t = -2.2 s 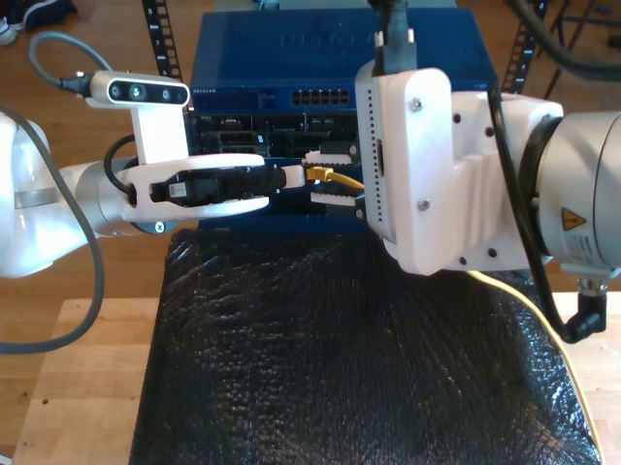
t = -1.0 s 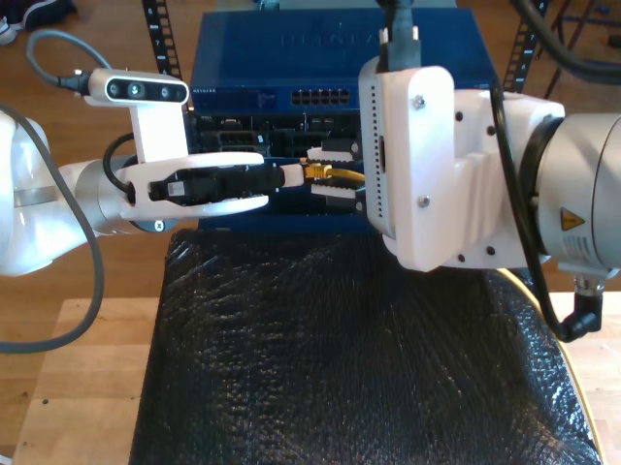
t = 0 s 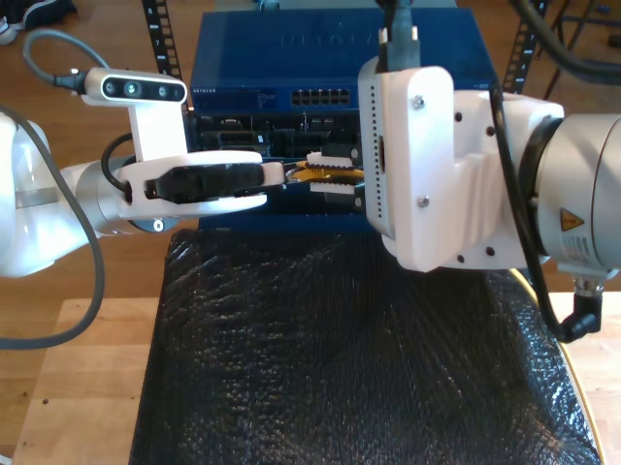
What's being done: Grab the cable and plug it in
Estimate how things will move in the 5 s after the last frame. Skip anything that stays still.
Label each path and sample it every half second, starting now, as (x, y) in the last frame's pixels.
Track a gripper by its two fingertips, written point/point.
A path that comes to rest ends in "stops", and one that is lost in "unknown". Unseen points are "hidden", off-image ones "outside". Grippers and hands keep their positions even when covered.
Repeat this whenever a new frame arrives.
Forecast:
yellow ethernet cable: (494, 260) (501, 248) (508, 237) (529, 225) (590, 255) (585, 272) (576, 286) (574, 300) (578, 308) (581, 312) (581, 304)
robot's left gripper: (306, 182)/(278, 183) (314, 177)/(253, 178) (253, 127)/(211, 131) (197, 167)/(176, 176) (147, 237)/(136, 267) (70, 333)/(37, 388) outside outside outside outside outside
robot's right gripper: (327, 178)/(326, 164) (320, 180)/(319, 167) (341, 156)/(341, 144) (408, 142)/(409, 131) (483, 165)/(484, 156) (500, 226)/(501, 217) (496, 252)/(497, 244) (496, 267)/(496, 258) (502, 277)/(502, 269) (508, 285)/(509, 277) (509, 268)/(509, 260)

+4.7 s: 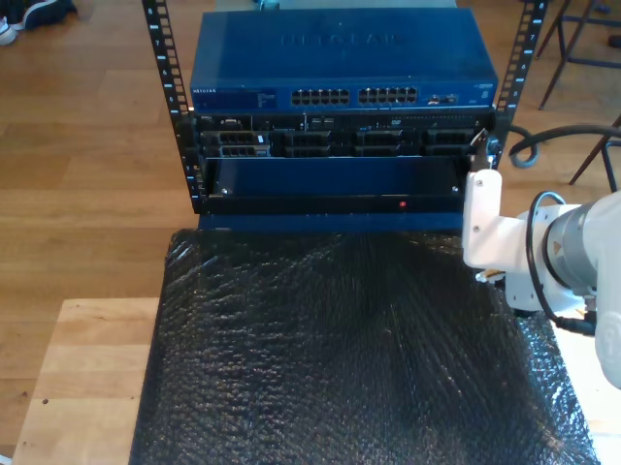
yellow ethernet cable: (581, 312) (580, 299) (578, 295) (568, 298) (554, 296) (545, 283) (538, 273) (536, 277) stops
robot's right gripper: (509, 278)/(510, 270) (507, 251)/(508, 243) (506, 237)/(507, 229) (487, 232)/(488, 224) (472, 210)/(474, 202) (449, 175)/(450, 168) (435, 176)/(436, 169) (432, 200)/(433, 193) (412, 200)/(412, 193) (409, 179)/(410, 172) (411, 169)/(412, 162)

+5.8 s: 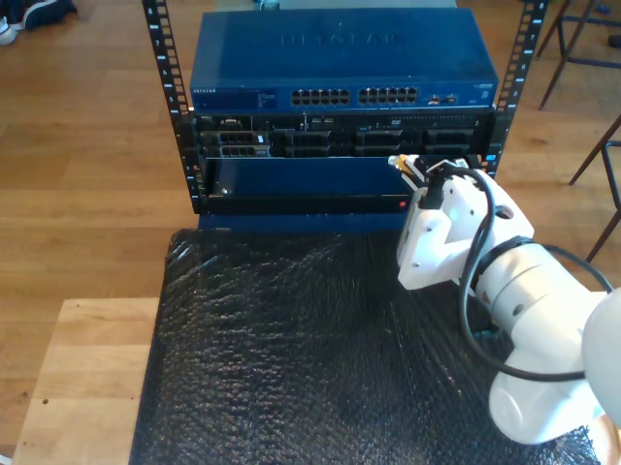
yellow ethernet cable: (538, 280) (526, 262) (528, 256) (533, 254) (533, 250) (532, 247) (528, 247) (524, 247) (520, 245) stops
robot's right gripper: (417, 174)/(419, 167) (394, 134)/(395, 128) (412, 126)/(414, 120) (440, 127)/(442, 121) (436, 115)/(438, 110) (442, 114)/(444, 109) (443, 113)/(444, 108) (437, 115)/(439, 110) (431, 114)/(432, 109) (425, 112)/(427, 107) (430, 115)/(432, 110)

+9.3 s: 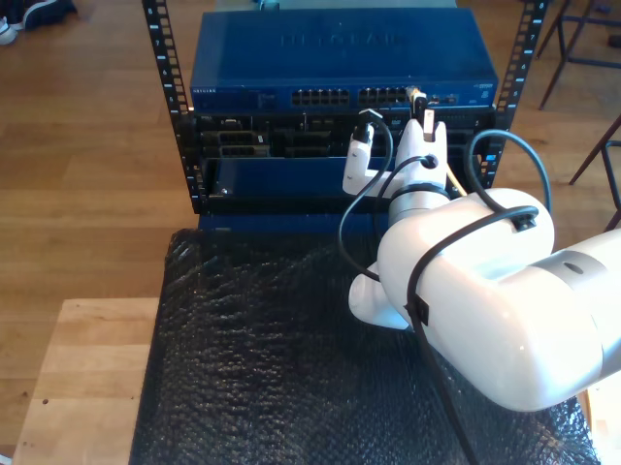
robot's right gripper: (421, 108)/(422, 103) (421, 108)/(422, 103) (420, 109)/(422, 104) (420, 110)/(421, 105) (419, 107)/(420, 102) (417, 108)/(418, 102) (415, 106)/(416, 101) (414, 109)/(416, 98) (414, 116)/(418, 101) (416, 125)/(421, 102) (433, 131)/(441, 100)

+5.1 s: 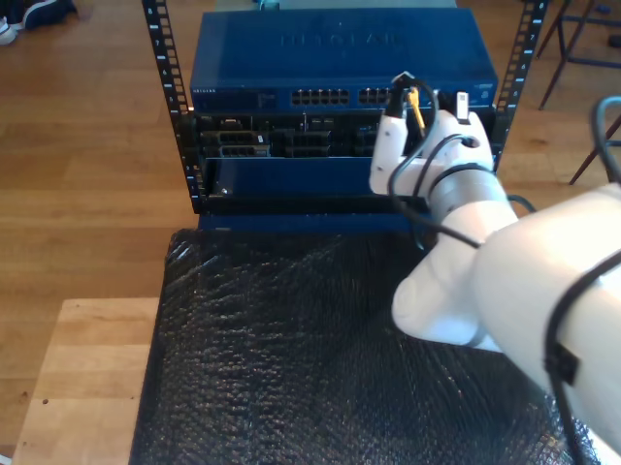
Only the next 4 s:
robot's right gripper: (438, 137)/(446, 105) (486, 153)/(497, 110) (573, 185)/(574, 130) outside outside outside outside outside outside

